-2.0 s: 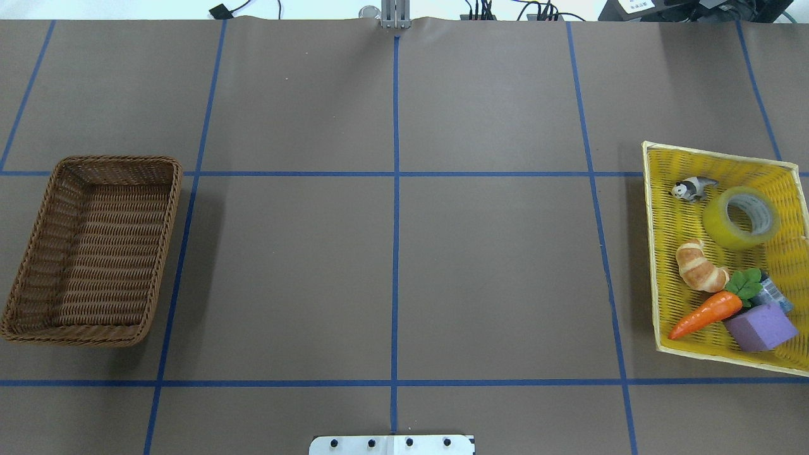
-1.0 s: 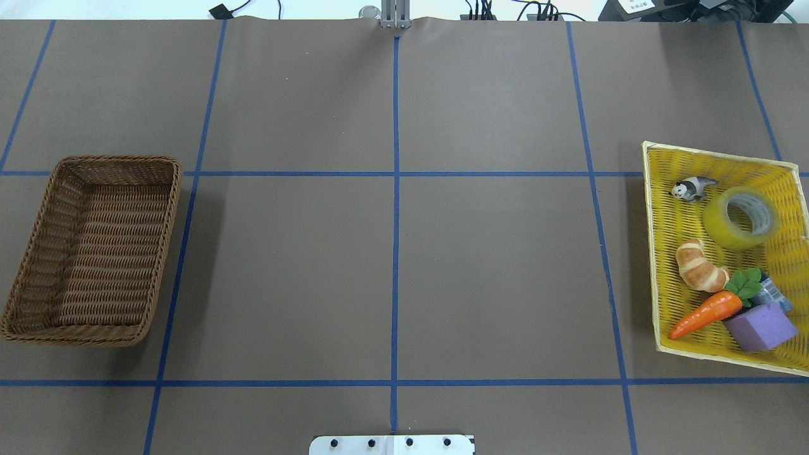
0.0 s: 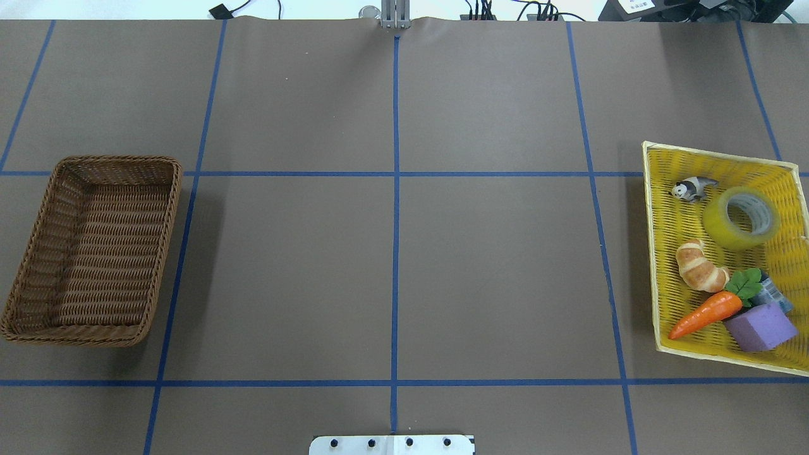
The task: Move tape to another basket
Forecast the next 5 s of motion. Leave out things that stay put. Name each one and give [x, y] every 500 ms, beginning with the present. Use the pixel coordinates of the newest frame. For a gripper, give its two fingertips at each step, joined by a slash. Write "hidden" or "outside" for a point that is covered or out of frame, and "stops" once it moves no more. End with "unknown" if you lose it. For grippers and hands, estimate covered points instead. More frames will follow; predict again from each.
robot's right gripper: outside outside outside [788, 168]/outside [762, 182]/[796, 163] [746, 182]/[778, 162] [751, 189]/[782, 168] [755, 197]/[786, 177] [748, 211]/[778, 190] [748, 216]/[774, 197] [750, 208]/[757, 202]

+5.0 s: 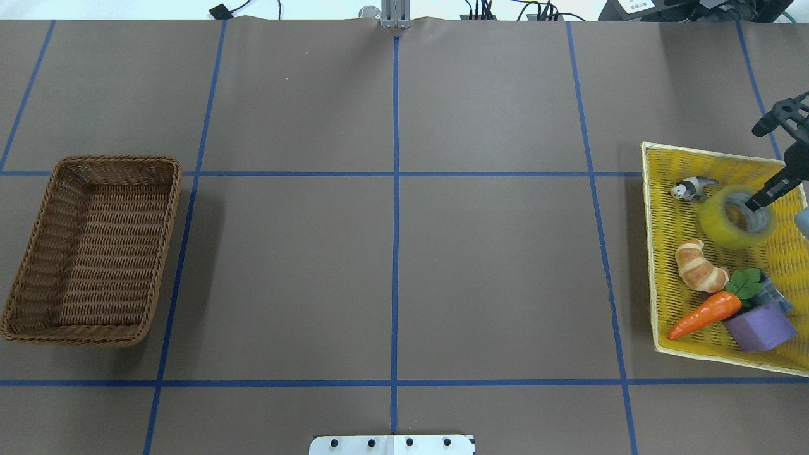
yellow tape roll: [737, 217] [725, 207] [690, 174] [616, 129] [499, 139] [428, 177] [385, 200] [360, 204] [355, 209] [349, 222] [345, 224]
robot's left gripper: outside outside outside outside [36, 94]/[64, 76] [155, 105]/[168, 62] [242, 163]/[241, 115] [293, 190]/[278, 133] [331, 212]/[311, 152] [333, 213]/[315, 156] [343, 205]/[336, 182]
robot's right gripper: [750, 207]/[756, 202] [738, 200]/[743, 195] [708, 166]/[713, 161] [636, 123]/[642, 120] [520, 140]/[528, 141] [445, 188]/[452, 192] [402, 222]/[408, 228] [384, 221]/[390, 228] [379, 226]/[386, 233] [373, 239]/[380, 246] [368, 232]/[380, 246]

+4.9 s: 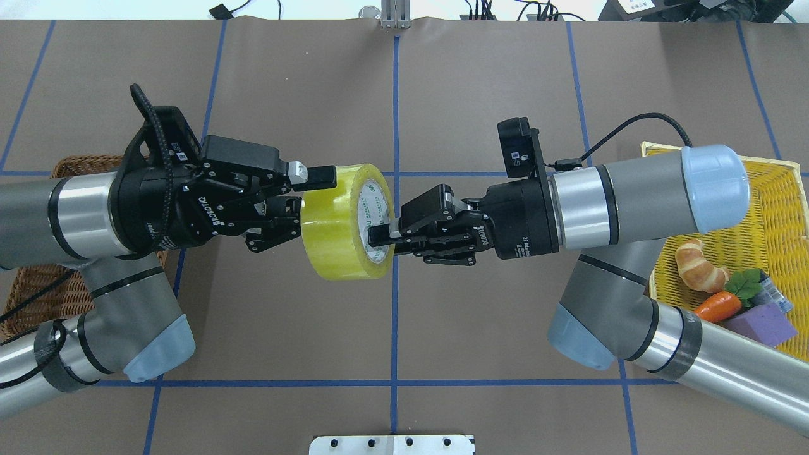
yellow tape roll: [346, 221] [339, 233] [329, 225] [260, 161] [163, 178] [78, 194] [94, 215] [109, 236] [114, 241] stops
robot's left gripper: [341, 206]/[331, 172] [341, 212]/[336, 198] [330, 202]/[326, 189] [261, 137]/[264, 129] [139, 150]/[146, 146] [100, 193]/[108, 193] [120, 227]/[130, 228] [119, 235]/[133, 237] [87, 217]/[131, 226] [50, 200]/[97, 206] outside
robot's right gripper: [370, 237]/[379, 247] [369, 216]/[393, 251] [409, 215]/[434, 244] [496, 136]/[520, 159] [590, 70]/[623, 82] [656, 80]/[693, 78] [677, 91]/[715, 86] [681, 93]/[719, 90] [695, 96]/[735, 94] [766, 115]/[808, 101] outside

